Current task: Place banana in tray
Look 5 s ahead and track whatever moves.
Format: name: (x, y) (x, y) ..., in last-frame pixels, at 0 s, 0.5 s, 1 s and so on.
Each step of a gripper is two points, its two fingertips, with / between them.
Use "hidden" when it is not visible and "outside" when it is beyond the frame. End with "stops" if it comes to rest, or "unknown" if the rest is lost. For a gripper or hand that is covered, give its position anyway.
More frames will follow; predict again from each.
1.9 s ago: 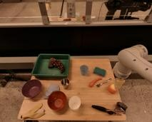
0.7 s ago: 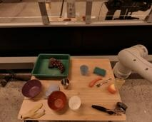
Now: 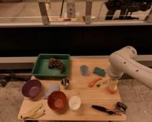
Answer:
robot's right gripper: (112, 86)/(106, 70) (107, 87)/(100, 71) (103, 87)/(95, 71) (95, 87)/(87, 71) (90, 87)/(81, 71) (87, 87)/(76, 71) (80, 86)/(68, 72) (74, 85)/(61, 71) (68, 84)/(55, 71) (64, 84)/(52, 71) (59, 84)/(47, 70)

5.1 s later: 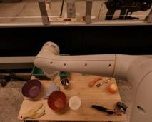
robot's right gripper: (58, 84)/(46, 70) (55, 83)/(42, 71) (52, 83)/(39, 71) (50, 84)/(36, 73) (48, 85)/(34, 75) (45, 87)/(31, 78) (45, 88)/(30, 79) (44, 89)/(29, 81) (44, 88)/(30, 80) (43, 90)/(27, 84) (38, 100)/(21, 95)

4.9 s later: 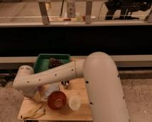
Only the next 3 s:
robot's right gripper: (38, 98)/(22, 93) (39, 104)/(22, 100) (42, 107)/(25, 105) (42, 108)/(28, 107) (38, 107)/(34, 107) (38, 108)/(34, 107) (38, 107)/(36, 107)

